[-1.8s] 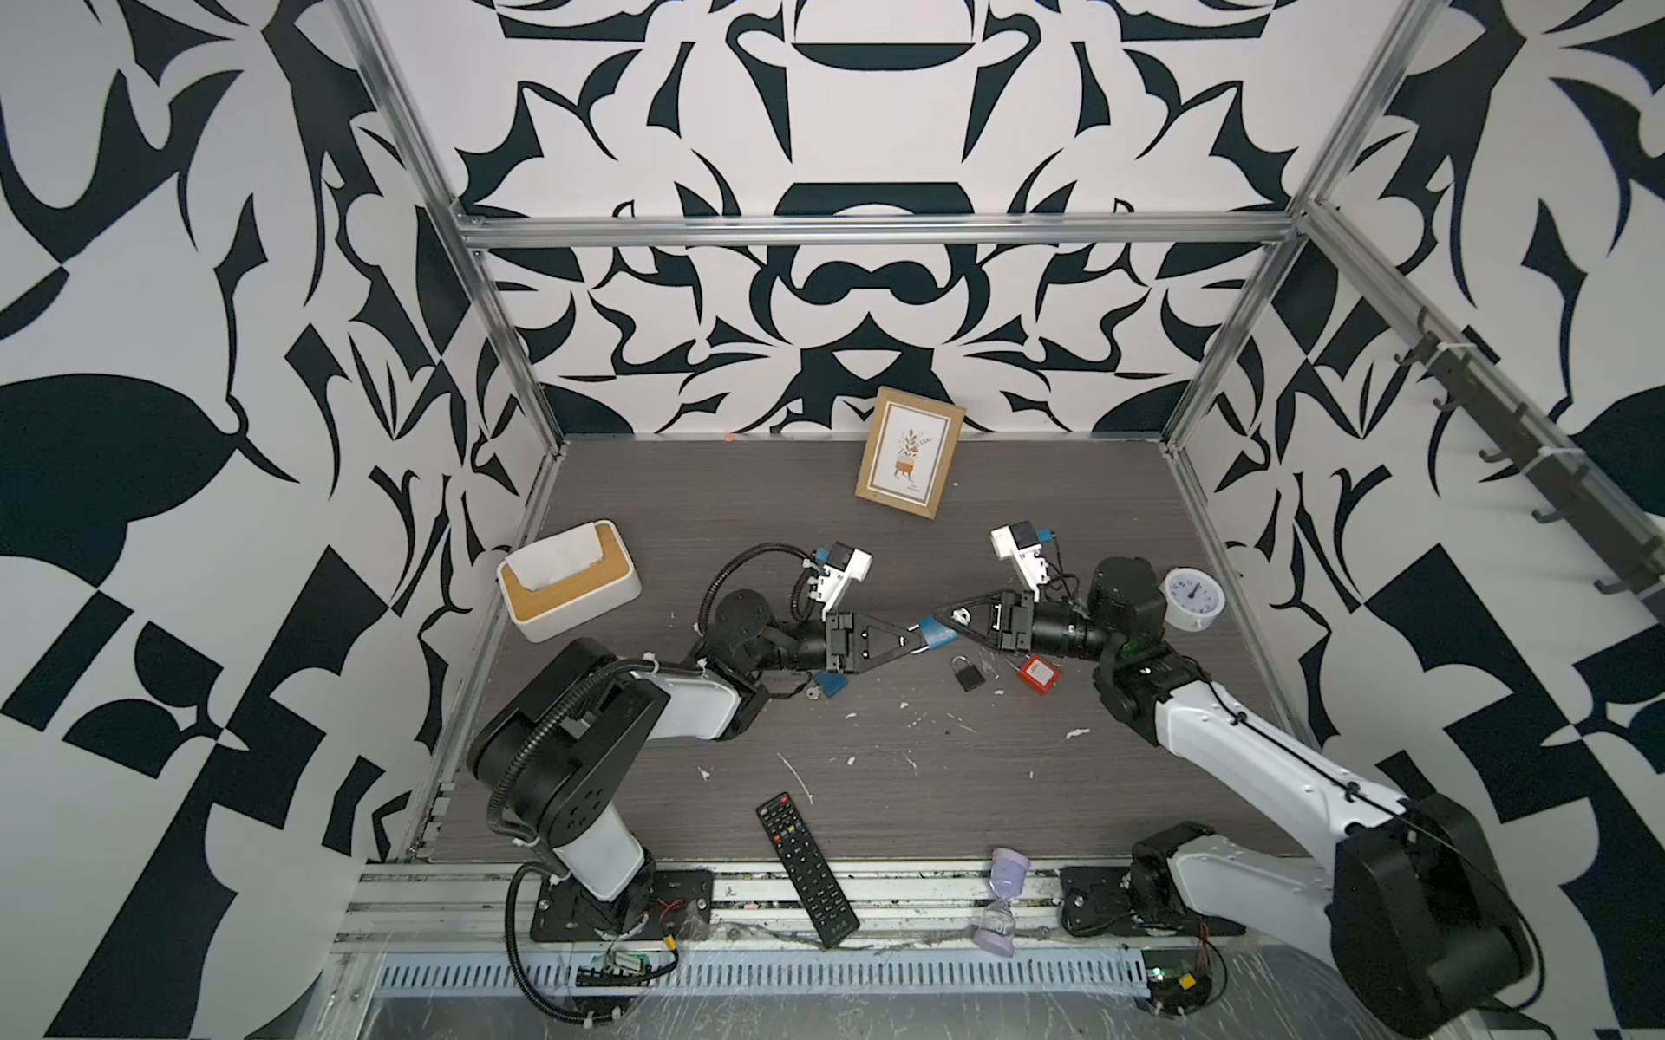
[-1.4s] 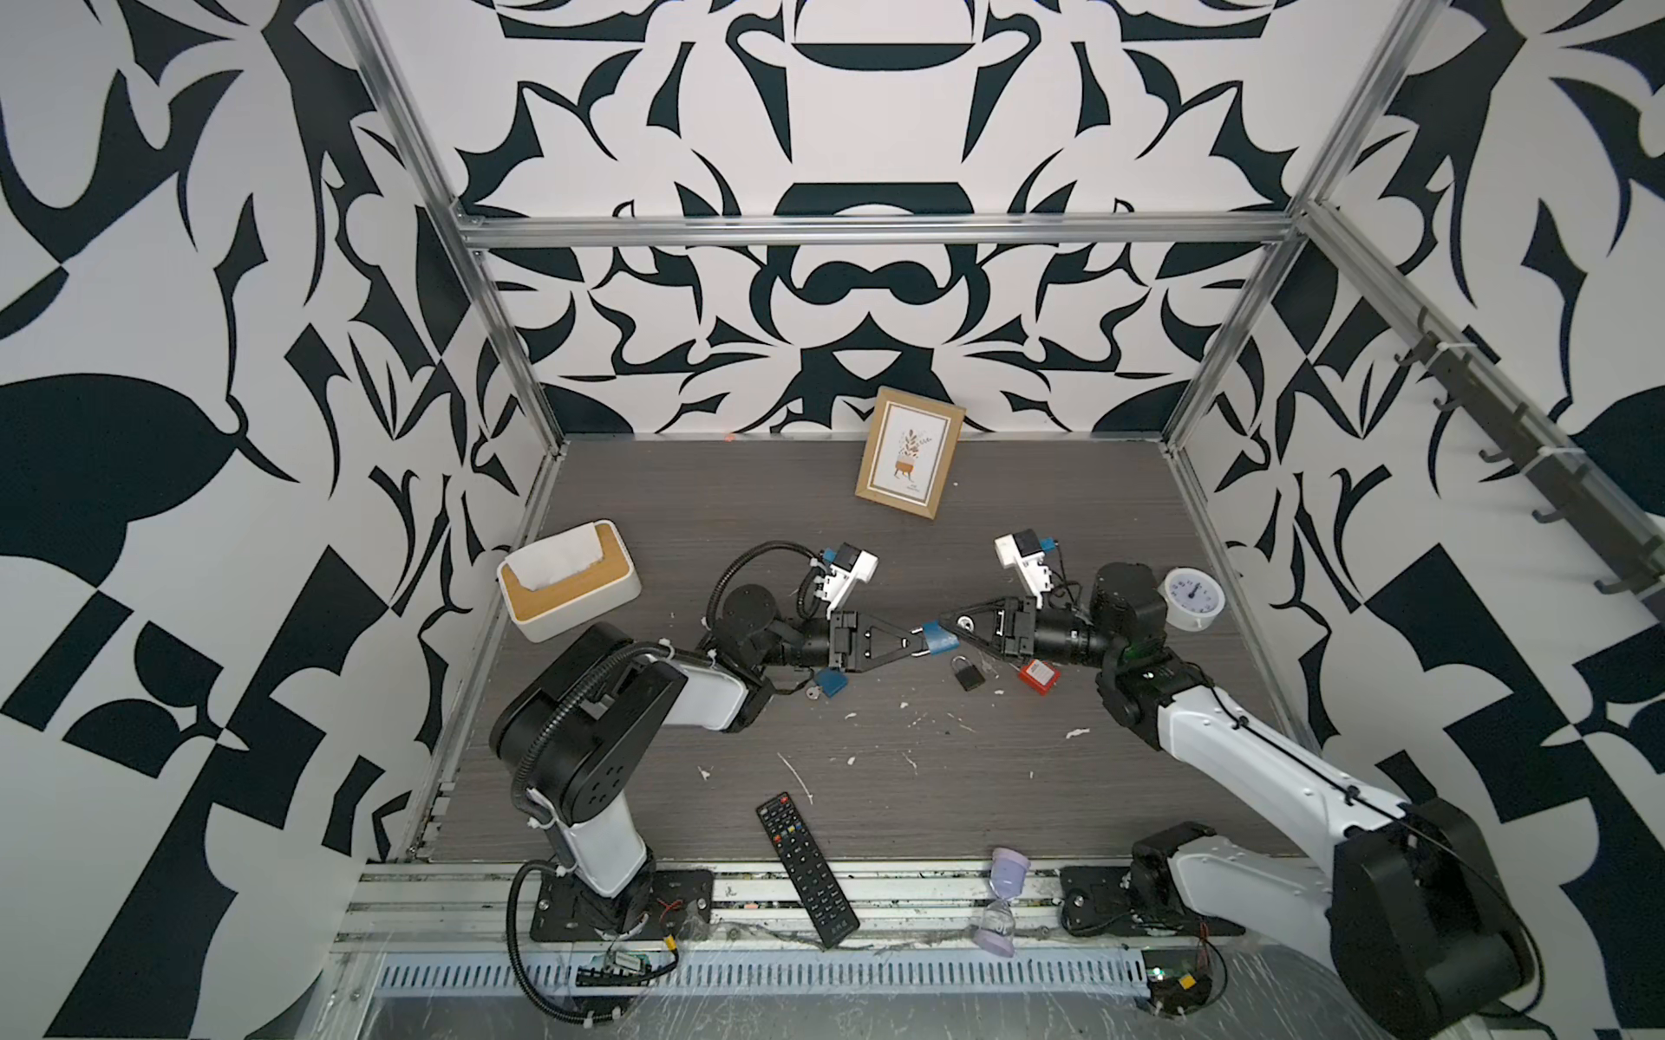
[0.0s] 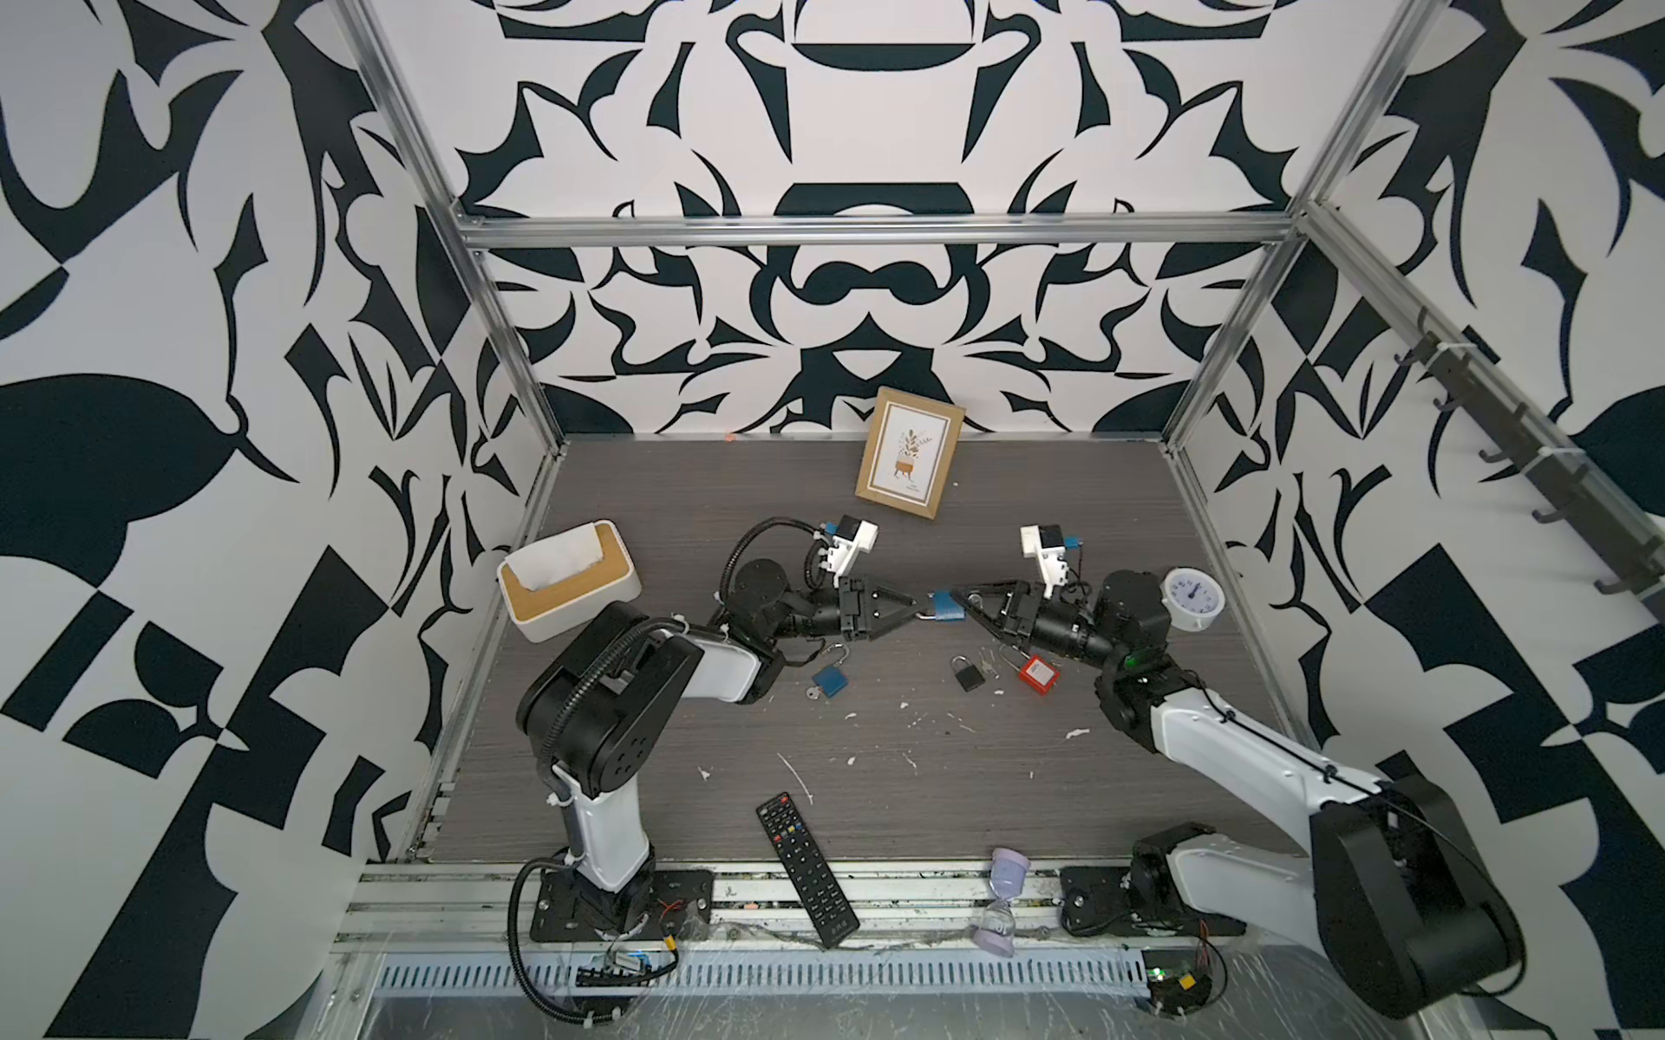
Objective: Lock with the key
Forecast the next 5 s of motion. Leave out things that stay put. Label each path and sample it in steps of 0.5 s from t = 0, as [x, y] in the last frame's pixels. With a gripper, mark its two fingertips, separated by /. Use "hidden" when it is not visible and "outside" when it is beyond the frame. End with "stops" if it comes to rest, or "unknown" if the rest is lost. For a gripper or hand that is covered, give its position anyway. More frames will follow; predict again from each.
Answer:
robot's right gripper: [953, 591]/[954, 594] [953, 593]/[954, 596] [953, 592]/[954, 595] [980, 578]/[996, 585] [988, 603]/[1001, 605] [960, 593]/[963, 594] [961, 601]/[964, 602] [958, 613]/[961, 614] [957, 611]/[957, 611] [958, 608]/[959, 609] [980, 606]/[980, 607]

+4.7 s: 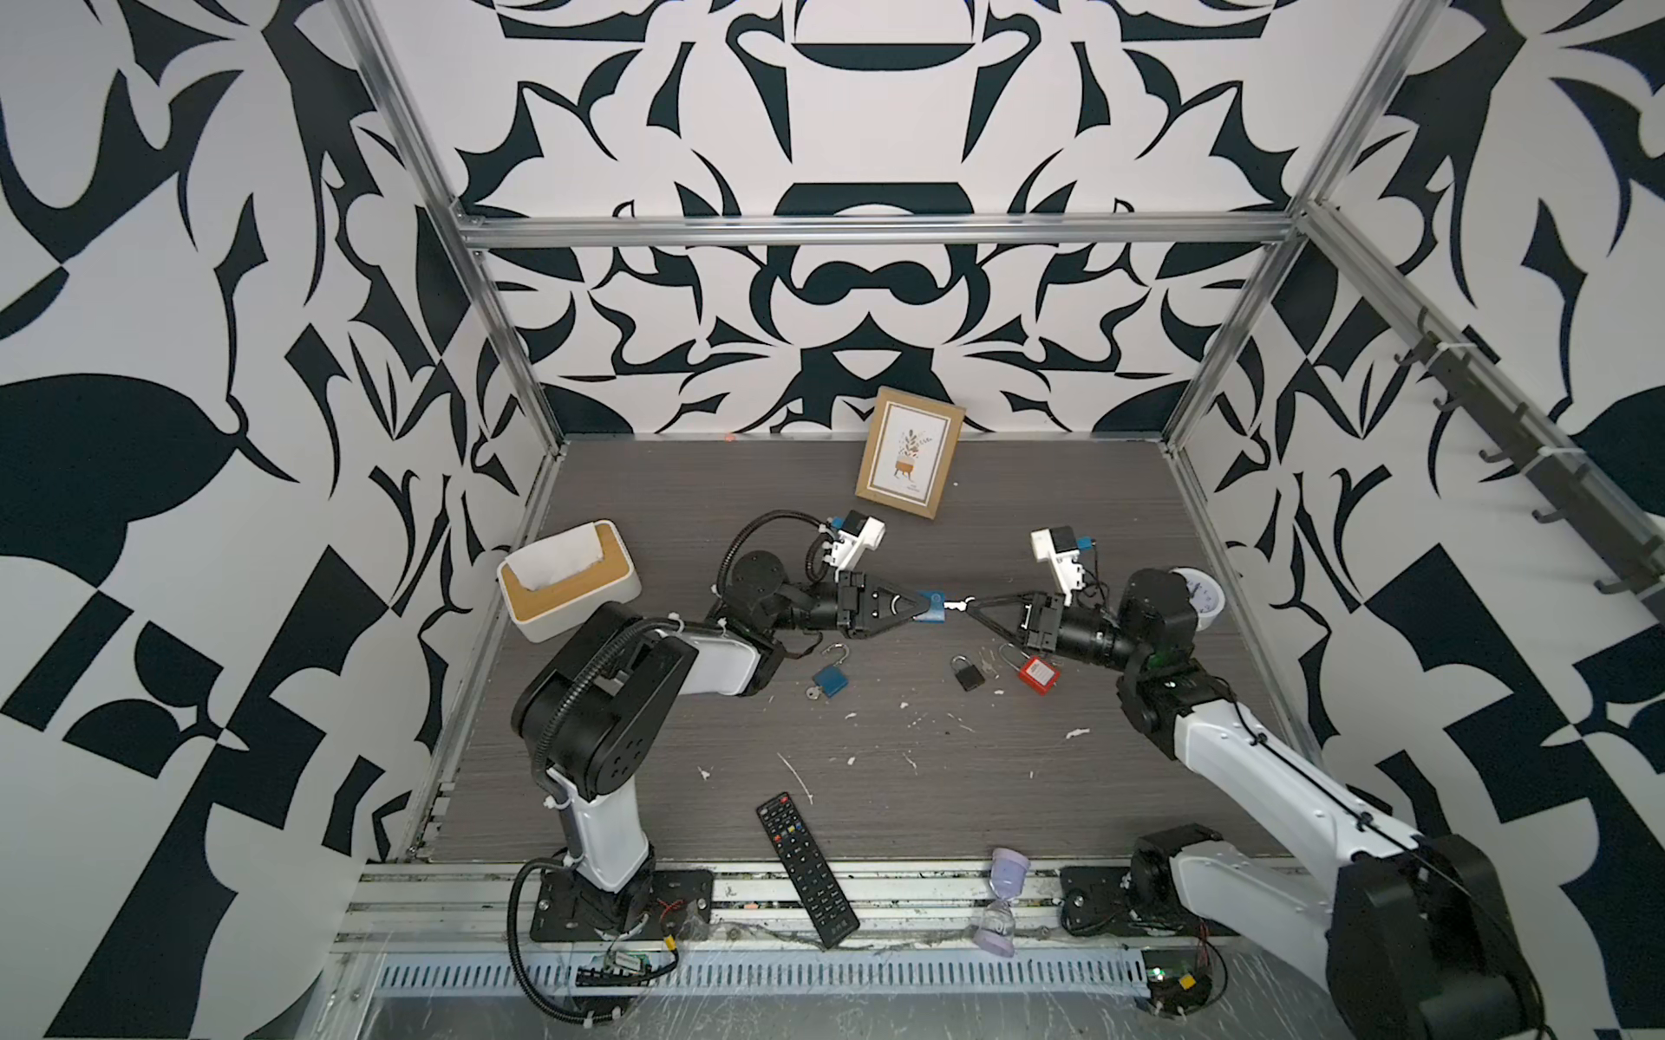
blue padlock: [924, 606] [909, 625] [896, 644] [885, 671] [889, 661] [892, 663] [899, 659] [895, 684] [908, 681] [908, 676] hidden
small silver key: [955, 606] [984, 618] hidden hidden [934, 660] hidden hidden hidden hidden hidden hidden
robot's left gripper: [926, 605]/[926, 604] [910, 627]/[912, 624] [896, 640]/[902, 643] [884, 672]/[889, 675] [888, 660]/[894, 664] [892, 661]/[897, 665] [900, 654]/[906, 658] [894, 682]/[899, 686] [907, 676]/[915, 684] [883, 606]/[913, 643] [751, 582]/[815, 585]
robot's right gripper: [969, 605]/[970, 605] [993, 620]/[994, 620] [991, 670]/[993, 671] [949, 666]/[951, 667] [942, 665]/[943, 666] [941, 673]/[946, 680] [946, 669]/[953, 677] [1011, 680]/[1018, 687] [1012, 691]/[1021, 698] [998, 688]/[1008, 693] [899, 634]/[929, 639]

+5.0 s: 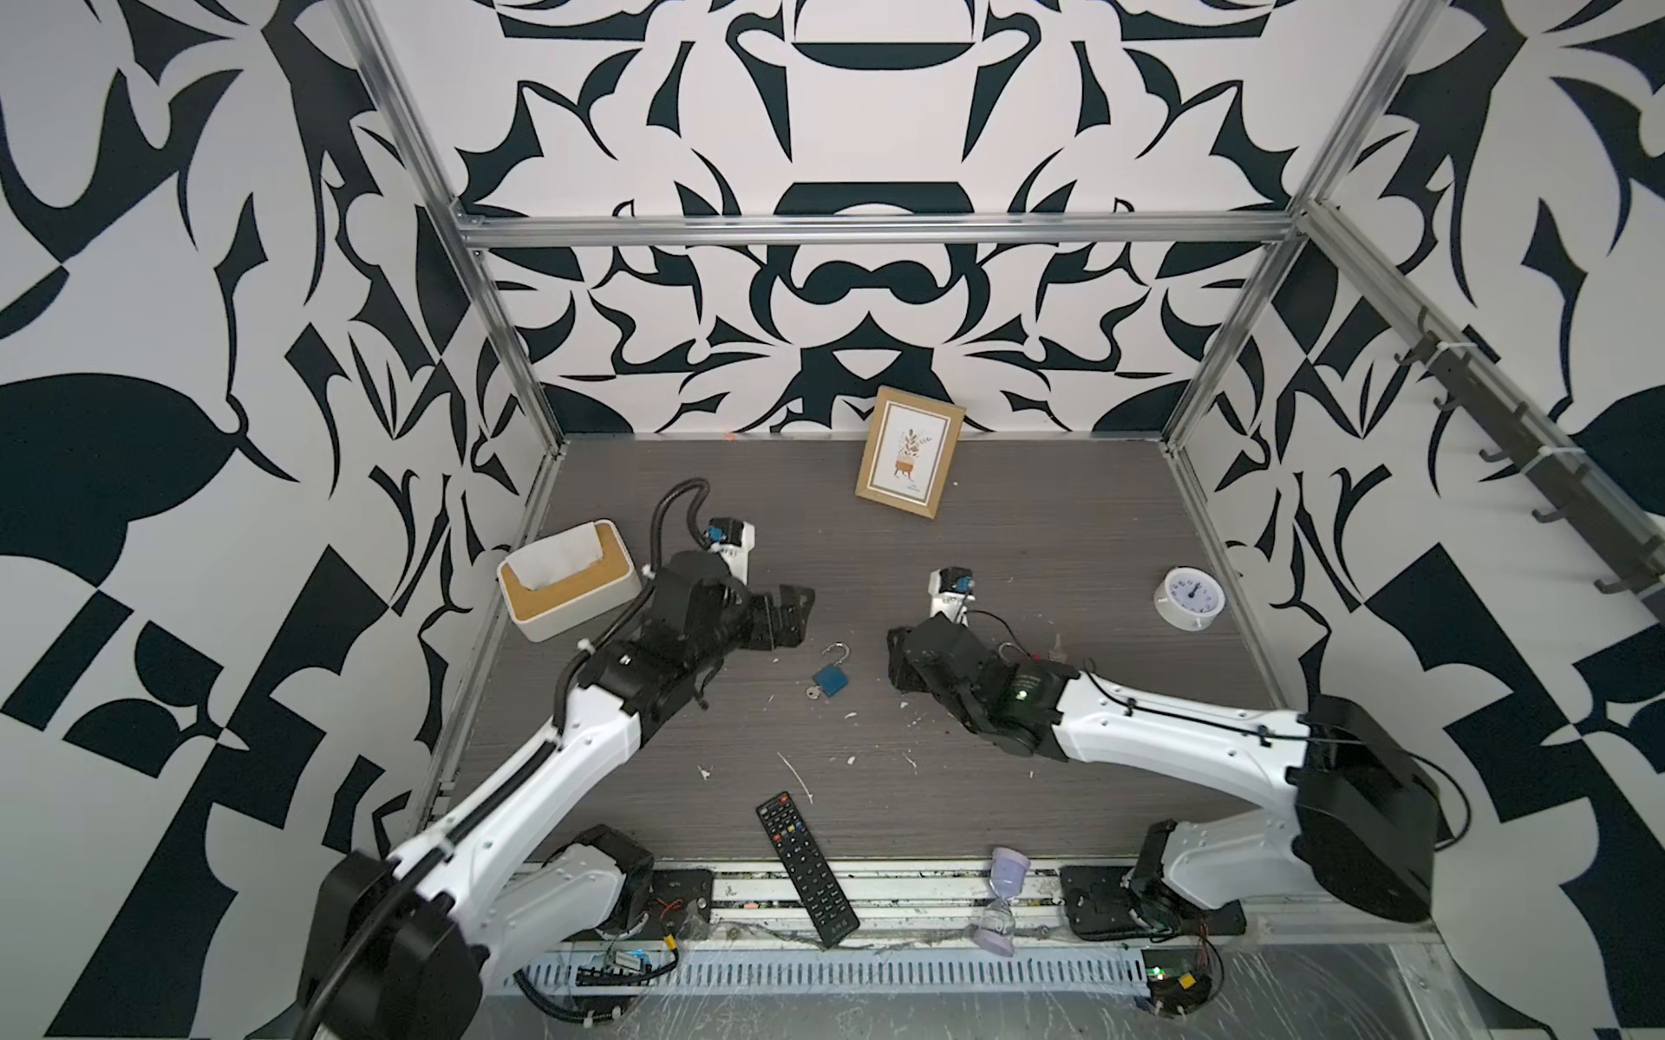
robot's left gripper: [749, 593]/[812, 595] [727, 661]/[786, 658] [734, 653]/[791, 650] [741, 653]/[796, 650] [746, 660]/[799, 657] [746, 658]/[800, 656] [748, 665]/[801, 661] [788, 666]/[826, 659] [816, 666]/[837, 661] [826, 664]/[837, 661] [833, 662]/[839, 659]
robot's right gripper: [889, 635]/[921, 639] [816, 678]/[851, 673] [823, 675]/[860, 672] [840, 682]/[878, 675] [836, 689]/[872, 678] stops

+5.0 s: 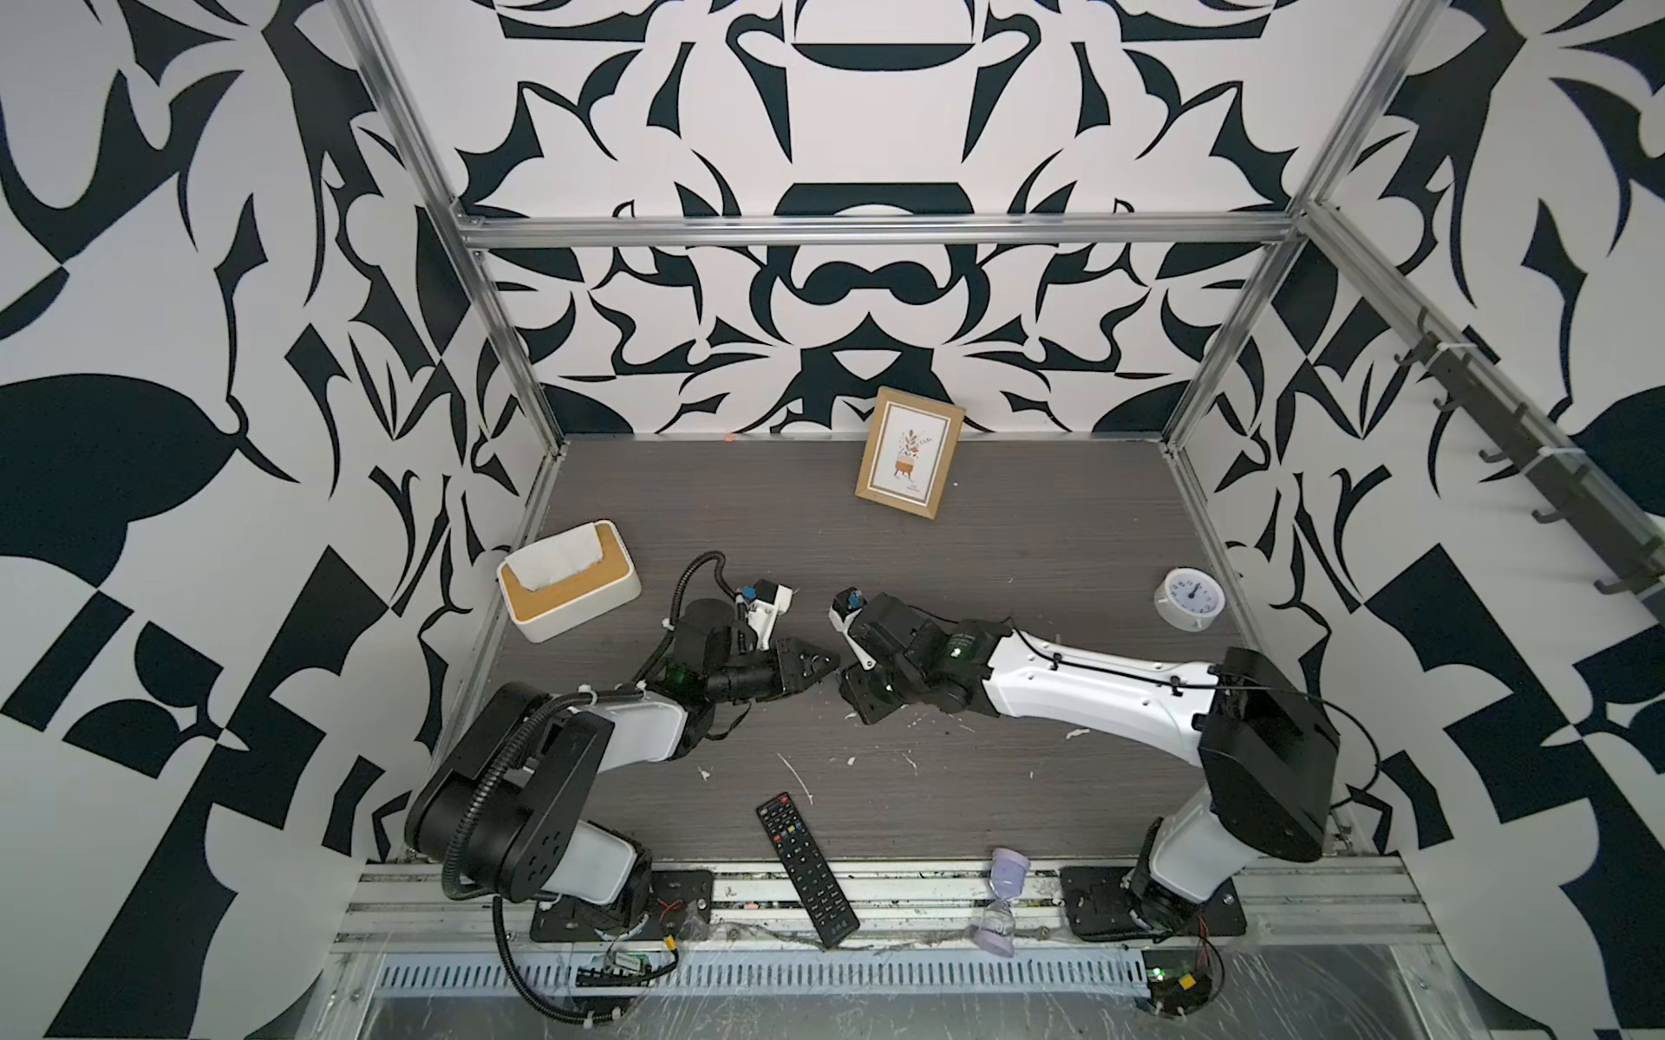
blue padlock: hidden hidden [799, 614] [794, 614] [798, 609] [803, 608] [806, 606] [811, 604] [846, 603] [862, 633] [867, 629]
robot's left gripper: [833, 662]/[839, 659] [833, 650]/[835, 649] [788, 596]/[789, 593] [773, 597]/[773, 593] [781, 594]/[781, 590] [785, 592]/[785, 588] [788, 589]/[788, 585] [794, 588]/[794, 584] [803, 583]/[823, 574] [826, 603]/[840, 601] [832, 617]/[840, 617]
robot's right gripper: [843, 691]/[865, 679] [850, 681]/[884, 661] [864, 658]/[894, 626] [823, 641]/[845, 604] [803, 639]/[822, 609] [801, 634]/[817, 609] [802, 628]/[817, 606] [810, 619]/[816, 611] [860, 608]/[865, 604] [871, 642]/[874, 640] [877, 634]/[880, 632]

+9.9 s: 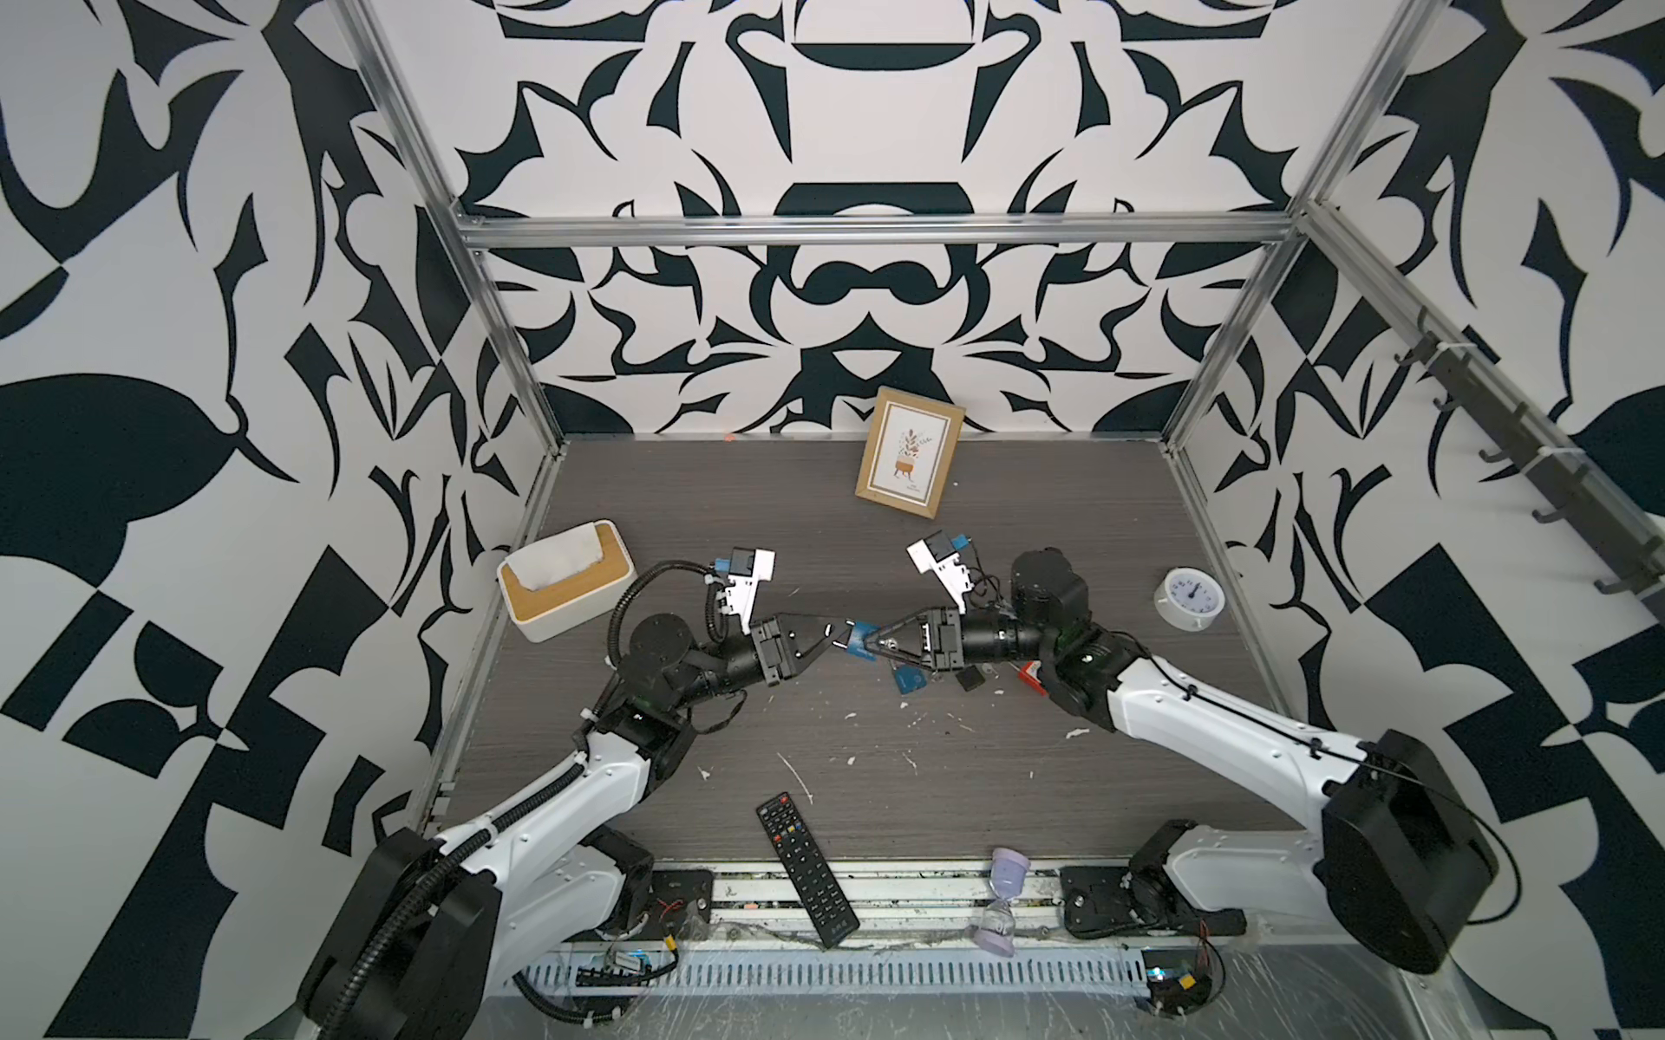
blue padlock: [853, 640] [847, 627] [843, 616] [843, 614] [839, 611] [821, 604] [814, 618] [810, 629] [806, 639] [796, 645] [797, 655]
small silver key: [884, 642] [877, 629] [871, 618] [871, 615] [874, 613] [888, 606] [913, 598] hidden hidden hidden hidden
robot's left gripper: [844, 622]/[845, 622] [831, 607]/[832, 606] [829, 603]/[830, 603] [829, 601]/[830, 601] [830, 600]/[830, 600] [808, 591]/[808, 589] [799, 607]/[800, 606] [791, 615]/[793, 615] [794, 624]/[796, 624] [782, 635]/[784, 634] [788, 639]/[790, 639]
robot's right gripper: [866, 643]/[870, 642] [875, 643]/[879, 642] [881, 627]/[885, 627] [874, 617]/[876, 618] [875, 616]/[875, 616] [904, 607]/[904, 607] [917, 611]/[918, 611] [902, 644]/[902, 644] [871, 654]/[871, 654] [862, 668]/[863, 669] [862, 676]/[869, 682]

